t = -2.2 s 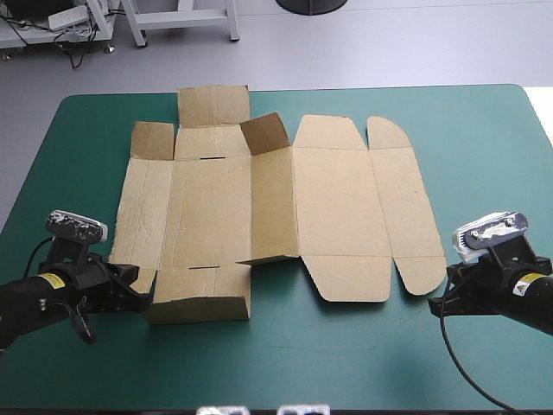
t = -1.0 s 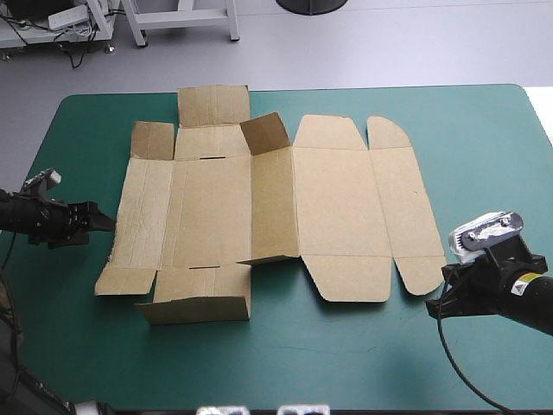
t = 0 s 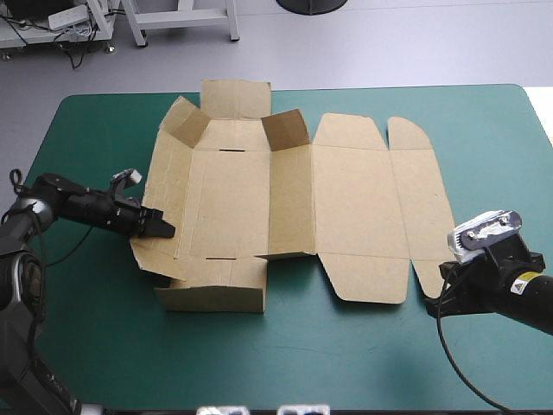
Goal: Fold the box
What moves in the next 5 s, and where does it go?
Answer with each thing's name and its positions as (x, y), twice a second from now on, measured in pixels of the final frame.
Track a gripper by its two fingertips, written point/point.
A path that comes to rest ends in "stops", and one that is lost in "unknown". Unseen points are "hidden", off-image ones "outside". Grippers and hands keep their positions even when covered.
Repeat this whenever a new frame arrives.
brown cardboard box: (291, 200) (298, 226) (305, 253) (293, 256) (283, 250) (280, 253) (276, 257) (275, 259) (276, 260) (277, 262) (278, 266)
left gripper: (175, 230)/(172, 234) (194, 196)/(192, 202) (213, 163)/(213, 170) (219, 142)/(218, 151) (221, 140)/(220, 150) (224, 142)/(222, 152) (225, 146)/(224, 156) (226, 149)/(225, 159) (230, 151)/(228, 161) (239, 156)/(237, 167) (258, 167)/(252, 184)
right gripper: (429, 301)/(434, 306) (423, 219)/(427, 224) (416, 137)/(421, 142) (399, 92)/(405, 98) (383, 110)/(387, 115) (375, 150)/(378, 156) (367, 191)/(371, 198) (356, 211)/(366, 206) (342, 213)/(360, 203) (337, 208)/(356, 202) (345, 208)/(358, 203)

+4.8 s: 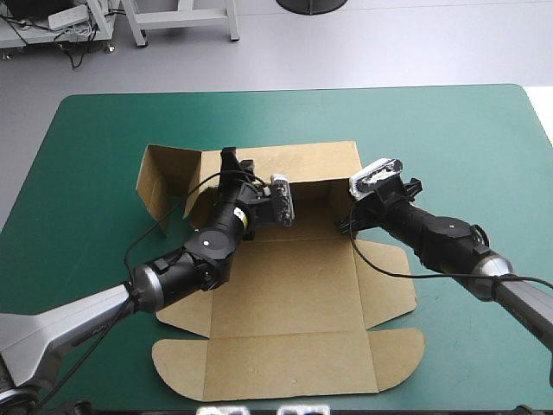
brown cardboard box: (277, 264) (280, 270) (293, 285) (320, 288) (335, 280) (339, 276) (336, 270) (329, 249) (332, 206) (333, 206) (329, 228)
left gripper: (248, 161)/(246, 174) (271, 175)/(259, 197) (214, 197)/(216, 217) (164, 207)/(165, 219) (135, 197)/(134, 202) (125, 187)/(124, 194) (123, 197)/(123, 204) (136, 190)/(136, 195) (168, 167)/(166, 172) (202, 161)/(202, 166) (219, 148)/(219, 154)
right gripper: (346, 207)/(359, 203) (344, 208)/(357, 203) (334, 198)/(343, 193) (361, 188)/(368, 185) (373, 177)/(380, 174) (369, 176)/(382, 171) (368, 181)/(394, 172) (374, 163)/(381, 160) (396, 127)/(406, 124) (399, 131)/(408, 128) (372, 142)/(381, 139)

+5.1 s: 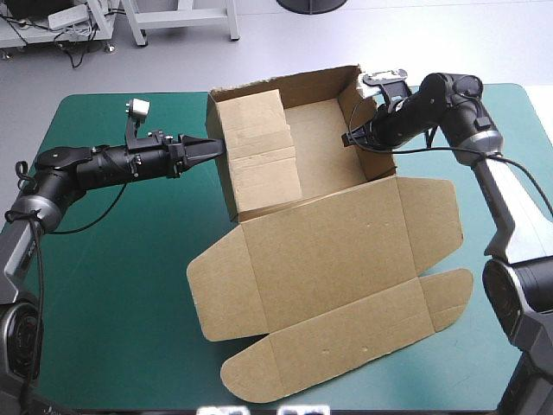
brown cardboard box: (328, 235) (320, 232) (319, 236) (313, 247) (306, 258) (305, 260) (318, 255) (368, 237) (418, 219) (442, 213) (442, 219)
left gripper: (224, 144)/(224, 150) (229, 156)/(229, 162) (239, 174)/(238, 181) (243, 176)/(238, 179) (247, 178)/(237, 178) (249, 168)/(234, 166) (239, 174)/(223, 171) (201, 227)/(189, 229) (162, 281)/(155, 286) (144, 302)/(140, 310) (145, 294)/(140, 301)
right gripper: (364, 145)/(372, 143) (357, 145)/(366, 143) (355, 147)/(364, 144) (357, 162)/(365, 160) (358, 178)/(367, 177) (342, 177)/(367, 175) (345, 174)/(383, 170) (412, 168)/(440, 166) (478, 163)/(497, 161) (505, 132)/(518, 133) (496, 78)/(505, 81)

